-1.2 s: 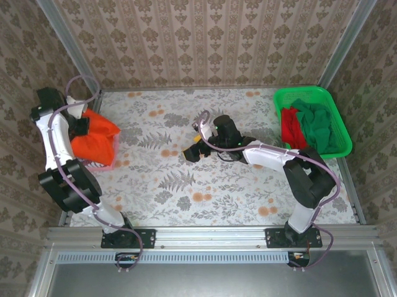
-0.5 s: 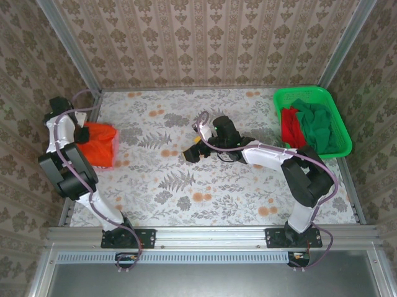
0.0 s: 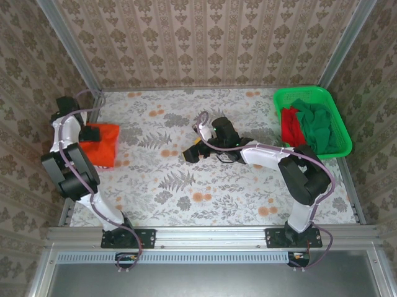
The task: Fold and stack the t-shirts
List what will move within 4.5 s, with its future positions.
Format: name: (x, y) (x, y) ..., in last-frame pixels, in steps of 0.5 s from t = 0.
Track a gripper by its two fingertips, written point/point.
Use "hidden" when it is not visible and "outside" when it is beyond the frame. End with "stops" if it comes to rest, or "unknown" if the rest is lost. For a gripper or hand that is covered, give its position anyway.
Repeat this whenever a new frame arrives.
robot's left gripper: (70, 140)/(93, 139) (76, 126)/(95, 122) (77, 145)/(90, 137) (71, 148)/(83, 139) (79, 134)/(93, 126) (81, 138)/(99, 126) (118, 140)/(140, 138) (121, 146)/(142, 147) (122, 140)/(143, 141) (121, 140)/(142, 140)
robot's right gripper: (183, 153)/(194, 143) (183, 153)/(194, 143) (183, 154)/(195, 144) (183, 154)/(195, 144) (183, 154)/(195, 145) (187, 149)/(201, 139) (248, 129)/(270, 126) (270, 134)/(292, 135) (270, 130)/(292, 131) (270, 130)/(292, 131)

